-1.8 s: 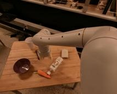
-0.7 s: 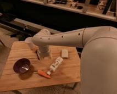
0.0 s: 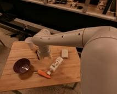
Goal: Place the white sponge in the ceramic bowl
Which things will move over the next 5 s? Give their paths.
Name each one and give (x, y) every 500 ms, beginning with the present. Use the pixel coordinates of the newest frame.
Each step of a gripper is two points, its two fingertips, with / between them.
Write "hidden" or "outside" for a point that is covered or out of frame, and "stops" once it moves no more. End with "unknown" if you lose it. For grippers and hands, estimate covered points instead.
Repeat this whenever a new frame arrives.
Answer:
white sponge: (65, 54) (65, 54) (65, 54) (65, 54) (65, 54) (65, 54) (65, 54) (64, 54) (65, 54) (64, 53) (62, 50)
robot's right gripper: (41, 62)/(52, 60) (41, 62)/(52, 60) (42, 58)/(53, 56) (52, 46)/(62, 46) (57, 46)/(66, 46) (59, 48)/(68, 49) (59, 52)/(68, 51) (60, 54)/(69, 53) (64, 54)/(67, 53) (63, 52)/(67, 52) (60, 49)/(63, 48)

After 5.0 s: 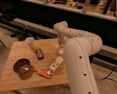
white sponge: (62, 50) (56, 49) (50, 54) (43, 60) hidden hidden hidden hidden hidden (22, 67) (23, 66)
robot's right gripper: (60, 49)/(63, 48) (53, 49)/(57, 48) (47, 54)/(50, 52) (40, 60)/(43, 57) (34, 63)/(36, 60) (31, 63)/(33, 59) (27, 64)/(29, 60) (22, 65)/(24, 61) (20, 66)/(22, 62) (18, 68)/(22, 63) (16, 70)/(25, 60)

